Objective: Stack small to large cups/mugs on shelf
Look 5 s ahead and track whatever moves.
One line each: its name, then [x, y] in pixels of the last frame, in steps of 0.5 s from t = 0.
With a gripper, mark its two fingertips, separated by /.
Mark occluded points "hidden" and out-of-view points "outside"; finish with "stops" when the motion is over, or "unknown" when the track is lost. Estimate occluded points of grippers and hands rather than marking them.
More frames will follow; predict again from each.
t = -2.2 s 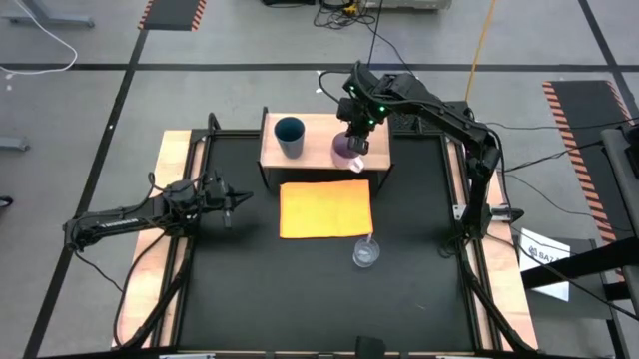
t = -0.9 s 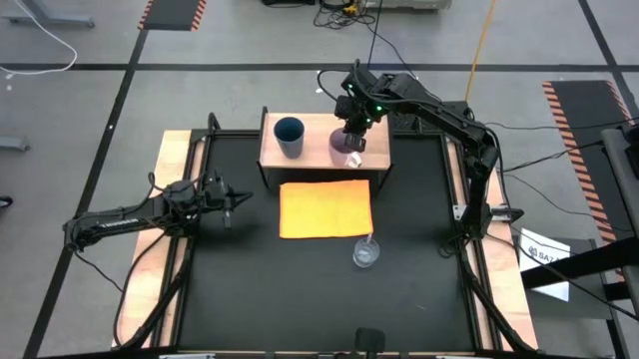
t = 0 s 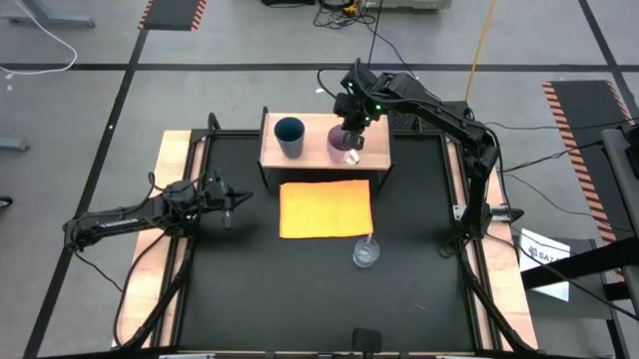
right gripper: [349, 135]/[348, 139] [349, 135]/[348, 139] [349, 135]/[348, 139] [349, 135]/[348, 139] [349, 133]/[348, 139] [349, 130]/[346, 139] [349, 127]/[346, 135] [350, 122]/[348, 129] [368, 134]/[367, 140] [385, 156]/[385, 160] [393, 184]/[393, 187]

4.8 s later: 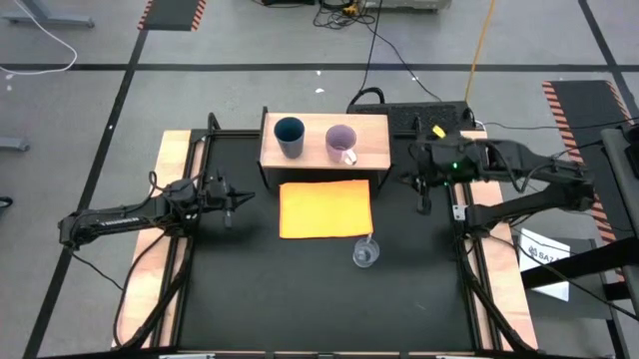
right gripper: [394, 177]/[394, 179] [390, 196]/[390, 198] [392, 204]/[392, 206] [387, 212]/[387, 214] [395, 211]/[395, 213] [401, 212]/[401, 214] [400, 217]/[400, 219] [400, 219]/[400, 221] [398, 222]/[398, 224] [400, 220]/[400, 222] [397, 229]/[397, 232]

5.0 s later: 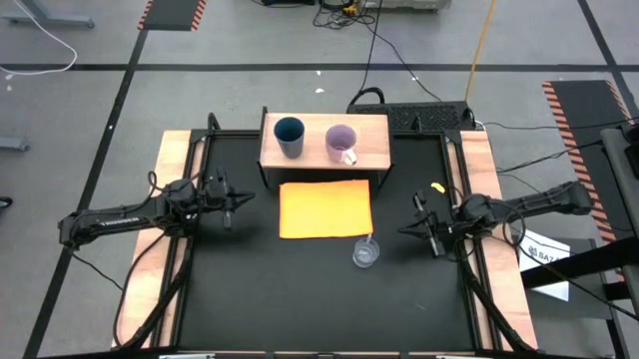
right gripper: [397, 229]/[397, 232] [392, 235]/[393, 238] [388, 236]/[389, 239] [379, 234]/[379, 237] [376, 225]/[376, 228] [375, 221]/[376, 224] [374, 222]/[375, 225] [370, 225]/[372, 228] [368, 230]/[370, 233] [369, 234]/[371, 238] [367, 235]/[371, 239]

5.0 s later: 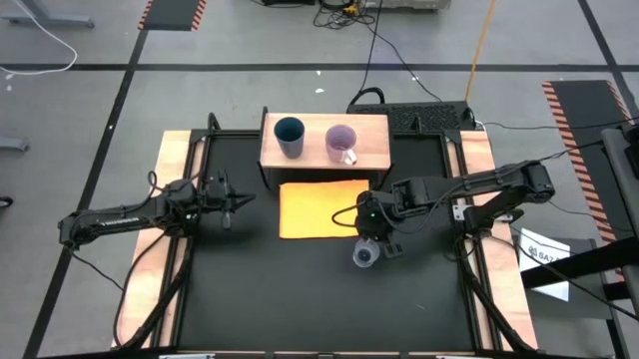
right gripper: [367, 235]/[371, 239] [366, 233]/[372, 238] [366, 234]/[373, 239] [366, 234]/[373, 240] [366, 235]/[373, 241] [366, 236]/[373, 242] [364, 237]/[372, 243] [363, 240]/[371, 246] [363, 245]/[370, 251] stops

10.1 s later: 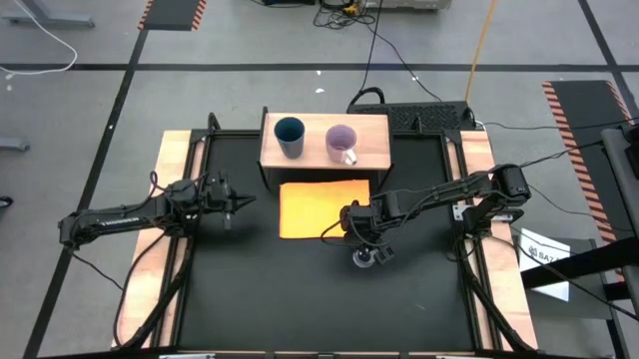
small clear plastic cup: [365, 253] [364, 256] [364, 254] [364, 254] [365, 251] [367, 248] [368, 241] [375, 230] [389, 229] [396, 225] [403, 220]
right gripper: [363, 250]/[365, 253] [363, 250]/[365, 253] [363, 248]/[365, 251] [363, 247]/[365, 250] [364, 244]/[366, 247] [366, 240]/[368, 243] [368, 231]/[370, 234] [376, 217]/[378, 220] [387, 216]/[390, 218] [395, 210]/[397, 212] [402, 204]/[404, 207]

